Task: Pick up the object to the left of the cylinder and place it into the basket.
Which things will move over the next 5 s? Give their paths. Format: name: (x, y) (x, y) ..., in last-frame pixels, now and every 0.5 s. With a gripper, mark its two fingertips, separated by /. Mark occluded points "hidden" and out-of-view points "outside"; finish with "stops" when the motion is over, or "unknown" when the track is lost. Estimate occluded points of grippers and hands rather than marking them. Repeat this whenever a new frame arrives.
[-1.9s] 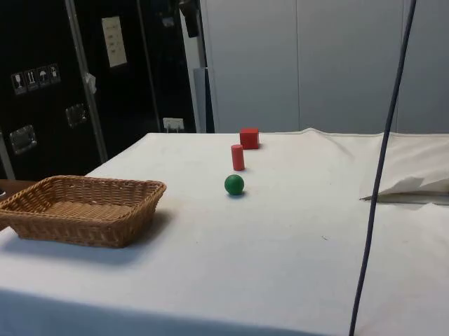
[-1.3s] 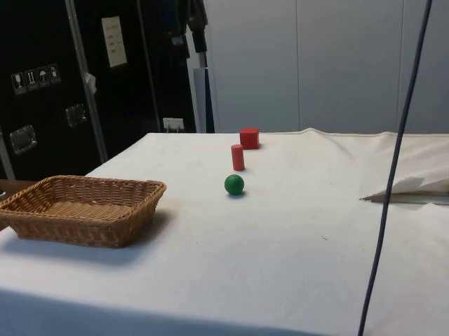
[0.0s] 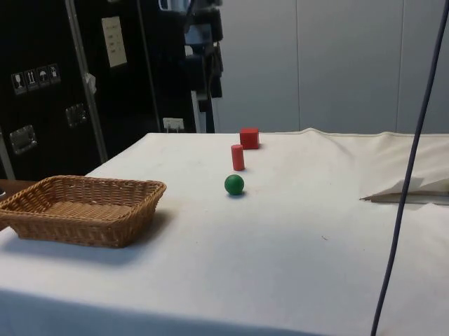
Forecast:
green ball: (234, 185) (234, 185) (234, 185) (234, 185) (234, 185) (234, 185) (234, 185) (234, 185) (234, 183) (220, 175) (205, 168)
black two-finger gripper: (204, 110)/(217, 95) (216, 126)/(226, 111) (225, 143)/(232, 126) (227, 161)/(233, 142) (231, 178)/(236, 157) (233, 186)/(237, 166) (232, 191)/(237, 171) (235, 195)/(238, 178) (236, 194)/(237, 183) (222, 187)/(224, 178) (206, 180)/(209, 170)

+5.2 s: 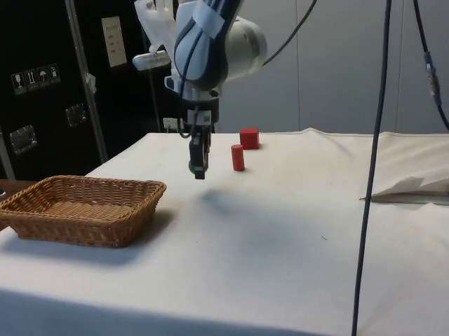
green ball: (199, 165) (182, 153) (160, 143) (132, 143) (111, 159) (93, 178) (88, 196) (72, 209) (62, 214) (54, 217) (54, 217)
black two-finger gripper: (200, 177)/(203, 168) (183, 165)/(187, 156) (161, 155)/(166, 146) (133, 156)/(139, 147) (112, 171)/(119, 162) (93, 190)/(100, 180) (88, 209)/(96, 197) (80, 218)/(96, 192) (80, 210)/(97, 184) (82, 200)/(98, 175) (90, 183)/(105, 160)

